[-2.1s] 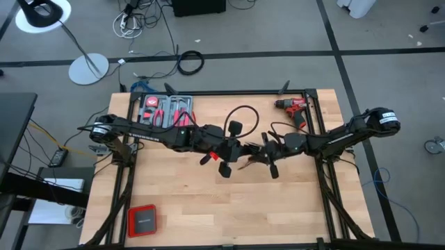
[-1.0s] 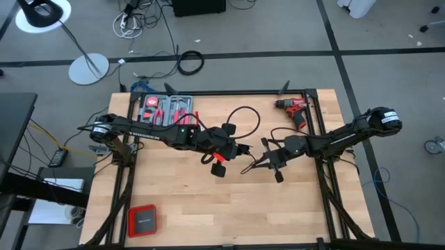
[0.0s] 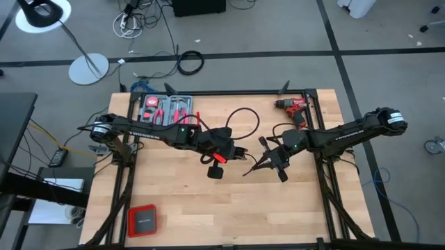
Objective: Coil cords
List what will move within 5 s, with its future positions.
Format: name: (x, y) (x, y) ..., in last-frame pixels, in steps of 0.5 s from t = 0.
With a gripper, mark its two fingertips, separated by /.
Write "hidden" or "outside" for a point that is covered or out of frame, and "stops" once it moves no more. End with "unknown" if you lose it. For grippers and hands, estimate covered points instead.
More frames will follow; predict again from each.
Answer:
thin black cord: (251, 163) (248, 160) (246, 158) (244, 156) (242, 152) (243, 149) (245, 147) (249, 149) (252, 149) (255, 150) (255, 153)
robot's left gripper: (236, 158)/(236, 158) (233, 162)/(233, 162) (233, 162)/(233, 162) (233, 162)/(233, 162) (232, 164)/(232, 164) (237, 163)/(237, 163) (244, 164)/(244, 164) (251, 163)/(251, 163) (256, 157)/(256, 157) (257, 157)/(257, 157) (247, 156)/(247, 156)
robot's right gripper: (253, 168)/(253, 168) (250, 160)/(250, 160) (248, 155)/(248, 155) (248, 154)/(248, 154) (249, 148)/(249, 148) (248, 145)/(248, 145) (246, 142)/(246, 141) (245, 143)/(245, 143) (247, 147)/(246, 144) (247, 147)/(246, 144) (250, 150)/(249, 148)

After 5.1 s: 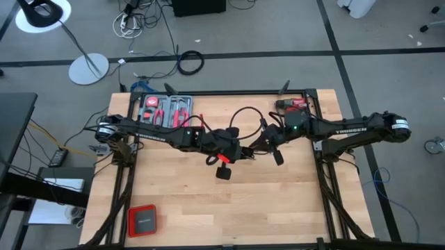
thin black cord: (254, 154) (260, 158) (264, 163) (266, 169) (268, 176) (268, 176) (268, 178) (264, 172) (259, 161) (256, 162) (253, 162)
robot's left gripper: (245, 156)/(245, 156) (240, 163)/(240, 163) (240, 166)/(240, 166) (240, 166)/(240, 166) (239, 166)/(239, 166) (240, 166)/(240, 166) (239, 166)/(239, 166) (237, 168)/(237, 168) (236, 177)/(236, 177) (243, 179)/(243, 179) (251, 172)/(251, 172)
robot's right gripper: (250, 151)/(249, 149) (260, 165)/(259, 163) (266, 171)/(265, 169) (268, 169)/(268, 167) (267, 176)/(267, 174) (266, 176)/(265, 174) (267, 181)/(267, 181) (264, 174)/(264, 173) (257, 155)/(257, 155) (247, 155)/(247, 155) (248, 159)/(248, 159)

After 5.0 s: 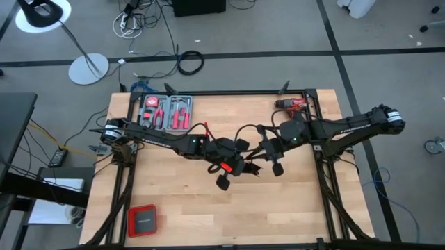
thin black cord: (253, 162) (255, 162) (256, 161) (257, 162) (258, 166) (258, 168) (257, 161) (253, 154) stops
robot's left gripper: (251, 172)/(251, 172) (254, 171)/(254, 171) (257, 167)/(257, 167) (261, 169)/(261, 169) (261, 167)/(261, 167) (250, 166)/(250, 166) (248, 167)/(248, 167) (248, 166)/(248, 166) (249, 166)/(249, 166) (253, 165)/(253, 166) (255, 165)/(255, 165)
robot's right gripper: (248, 159)/(248, 159) (248, 158)/(248, 158) (252, 158)/(252, 158) (250, 156)/(250, 156) (251, 161)/(251, 160) (254, 164)/(254, 163) (258, 166)/(258, 164) (257, 164)/(256, 162) (256, 163)/(256, 160) (256, 164)/(255, 156) (256, 158)/(255, 151)

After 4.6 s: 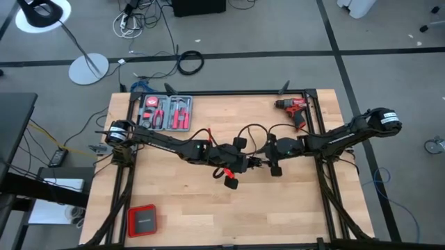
thin black cord: (255, 153) (254, 153) (254, 153) (256, 156) (260, 162) (260, 161) (258, 159) (253, 160) (251, 166) (253, 169) (255, 167)
robot's left gripper: (253, 165)/(253, 165) (256, 165)/(256, 165) (254, 164)/(254, 164) (252, 164)/(252, 164) (245, 166)/(245, 166) (238, 169)/(238, 169) (233, 171)/(232, 171) (238, 171)/(238, 171) (242, 176)/(242, 176) (248, 178)/(248, 178) (250, 173)/(250, 174)
robot's right gripper: (258, 162)/(257, 154) (255, 156)/(254, 149) (256, 154)/(255, 151) (259, 161)/(258, 161) (268, 161)/(268, 161) (270, 154)/(270, 154) (269, 155)/(269, 155) (259, 153)/(259, 153) (245, 157)/(245, 157) (242, 160)/(242, 160) (246, 161)/(246, 160)

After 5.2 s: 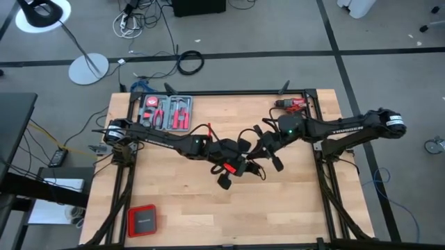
thin black cord: (256, 167) (257, 167) (259, 165) (258, 158) (257, 152) (254, 161) (258, 169) (255, 178) (252, 180) (250, 177) (250, 175)
robot's left gripper: (251, 169)/(251, 169) (250, 163)/(250, 164) (251, 174)/(250, 174) (257, 173)/(257, 173) (250, 157)/(250, 158) (241, 165)/(241, 165) (236, 167)/(236, 167) (235, 168)/(235, 168) (232, 177)/(232, 177) (240, 174)/(240, 174) (243, 167)/(243, 167)
robot's right gripper: (248, 159)/(248, 159) (250, 154)/(250, 154) (250, 149)/(250, 149) (261, 144)/(260, 144) (253, 135)/(253, 134) (254, 149)/(254, 148) (279, 160)/(280, 158) (271, 171)/(271, 168) (254, 175)/(253, 172) (245, 183)/(244, 180) (241, 180)/(240, 177)

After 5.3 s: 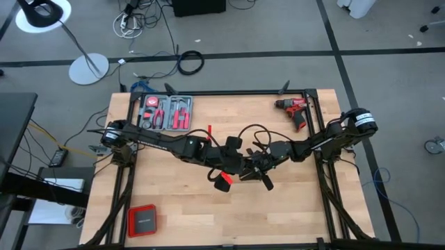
thin black cord: (250, 174) (250, 173) (250, 172) (250, 172) (249, 171) (248, 170) (248, 170) (248, 170) (248, 170) (247, 169) (245, 166)
robot's left gripper: (244, 166)/(244, 166) (247, 163)/(247, 164) (247, 162)/(247, 162) (246, 165)/(245, 165) (240, 167)/(240, 167) (239, 165)/(239, 165) (239, 163)/(239, 163) (240, 164)/(240, 164) (240, 163)/(240, 163) (241, 160)/(240, 166) (238, 157)/(239, 165)
robot's right gripper: (241, 180)/(239, 177) (241, 179)/(239, 176) (240, 178)/(239, 175) (247, 175)/(246, 172) (255, 159)/(254, 155) (254, 160)/(253, 154) (254, 158)/(253, 152) (245, 162)/(244, 156) (245, 158)/(245, 157) (246, 157)/(246, 157) (250, 157)/(250, 157)

